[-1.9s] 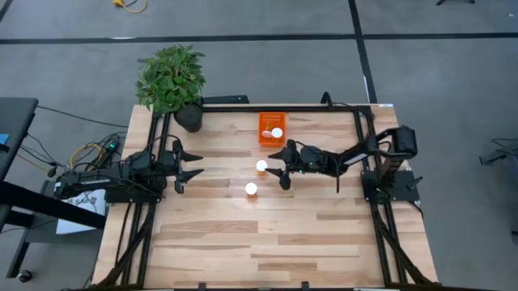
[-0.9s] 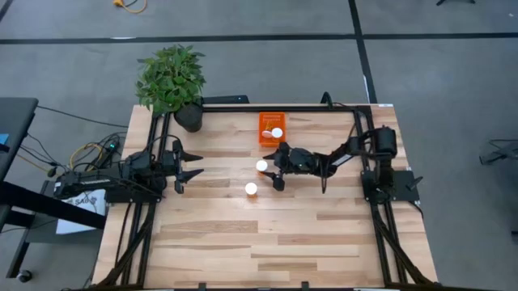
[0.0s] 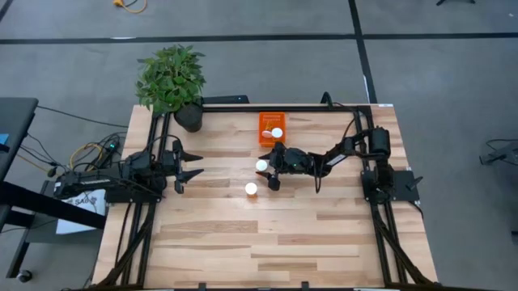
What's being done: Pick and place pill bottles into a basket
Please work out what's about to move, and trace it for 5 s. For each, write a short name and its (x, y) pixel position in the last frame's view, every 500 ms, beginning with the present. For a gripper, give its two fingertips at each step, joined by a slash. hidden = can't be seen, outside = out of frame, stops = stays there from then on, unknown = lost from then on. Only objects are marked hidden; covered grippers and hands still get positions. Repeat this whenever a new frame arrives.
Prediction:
orange pill bottle with white cap: (261, 167) (261, 167) (261, 167) (260, 171) (264, 165) (264, 165) (265, 164) (265, 163) (264, 160) (267, 152) (273, 137)
robot's right gripper: (256, 172)/(258, 158) (256, 170)/(258, 160) (255, 167)/(258, 156) (262, 153)/(264, 146) (260, 166)/(263, 152) (260, 169)/(263, 153) (261, 168)/(264, 154) (260, 166)/(263, 155) (260, 165)/(262, 154) (261, 157)/(263, 147) (269, 140)/(272, 129)

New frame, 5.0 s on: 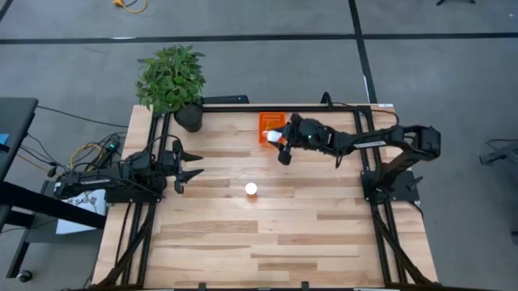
orange pill bottle with white cap: (273, 138) (276, 125) (277, 122) (277, 120) (278, 119) (278, 119) (278, 120) (277, 121) stops
robot's right gripper: (268, 141)/(272, 130) (272, 126)/(276, 116) (271, 120)/(275, 111) (273, 118)/(278, 110) (274, 120)/(278, 111) (274, 120)/(278, 111) (273, 122)/(277, 113) (274, 122)/(279, 112) (273, 119)/(278, 109) (273, 140)/(276, 127) (290, 170)/(293, 158)

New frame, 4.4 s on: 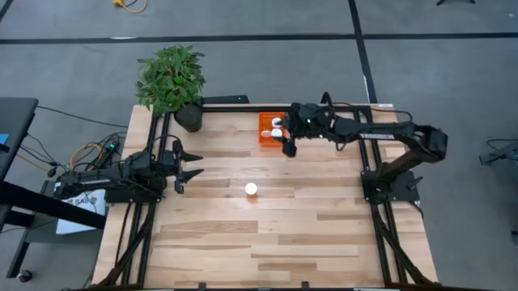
robot's left gripper: (203, 158)/(204, 169) (203, 158)/(204, 169) (200, 154)/(201, 165) (191, 148)/(190, 159) (221, 163)/(220, 174) (230, 173)/(231, 183) (239, 182)/(240, 192) (243, 181)/(244, 191) (243, 183)/(243, 193) (245, 180)/(246, 195) (249, 180)/(249, 195)
robot's right gripper: (271, 135)/(274, 123) (288, 169)/(291, 157) (301, 178)/(305, 167) (303, 176)/(307, 165) (305, 177)/(309, 166) stops

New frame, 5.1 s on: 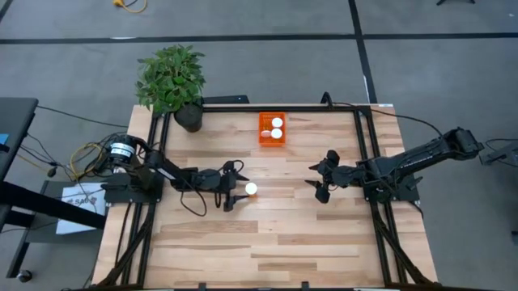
orange pill bottle with white cap: (251, 190) (251, 190) (251, 190) (251, 190) (251, 189) (253, 180) (258, 158) (263, 139) (264, 132) stops
robot's left gripper: (250, 180)/(250, 195) (253, 182)/(252, 197) (253, 181)/(252, 196) (253, 181)/(252, 196) (253, 183)/(252, 193) (255, 177)/(255, 186) (257, 151)/(259, 160) (266, 132)/(268, 140) (263, 127)/(267, 135) stops

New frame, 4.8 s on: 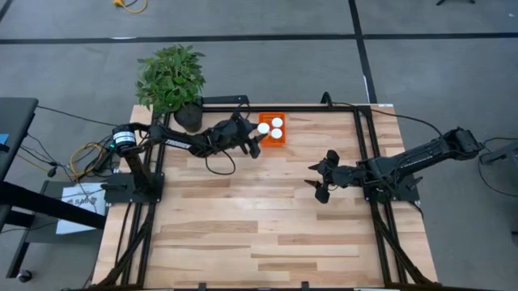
robot's left gripper: (262, 126)/(266, 133) (261, 126)/(266, 133) (266, 130)/(271, 137) (265, 131)/(270, 137) (265, 131)/(271, 138) (264, 129)/(271, 139) (256, 125)/(263, 137) (211, 123)/(217, 136) (205, 145)/(208, 156) stops
robot's right gripper: (304, 180)/(308, 168) (304, 180)/(308, 168) (304, 180)/(308, 168) (304, 180)/(308, 168) (304, 180)/(308, 168) (304, 180)/(308, 168) (305, 172)/(310, 160) (343, 156)/(344, 143) (334, 162)/(336, 150) (327, 166)/(330, 154) (325, 166)/(328, 155)

